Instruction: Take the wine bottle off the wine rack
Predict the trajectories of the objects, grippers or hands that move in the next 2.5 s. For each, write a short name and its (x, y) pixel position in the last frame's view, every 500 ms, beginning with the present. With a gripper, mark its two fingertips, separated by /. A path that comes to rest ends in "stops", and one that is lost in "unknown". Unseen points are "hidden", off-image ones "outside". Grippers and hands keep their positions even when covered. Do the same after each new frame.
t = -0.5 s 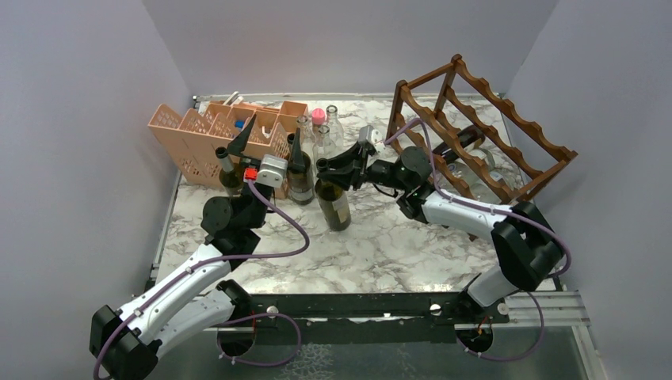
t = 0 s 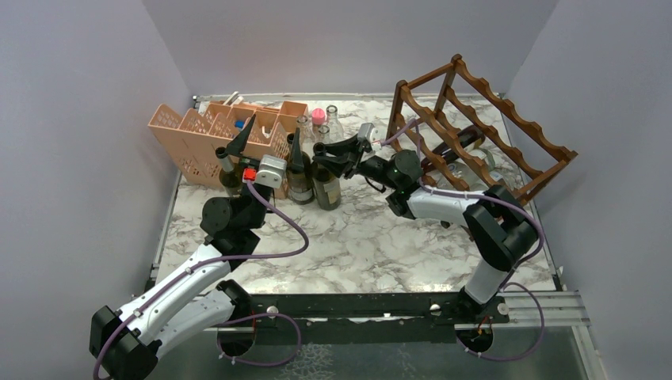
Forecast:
robot's left gripper: (257, 113)/(298, 127) (257, 114)/(298, 127) (258, 114)/(299, 127) (264, 114)/(304, 129) (258, 59)/(305, 75) (205, 54)/(256, 66)
robot's right gripper: (313, 155)/(317, 148) (320, 163)/(328, 145) (340, 178)/(358, 149) (381, 168)/(412, 158) (497, 85)/(543, 87) (556, 95)/(606, 97)

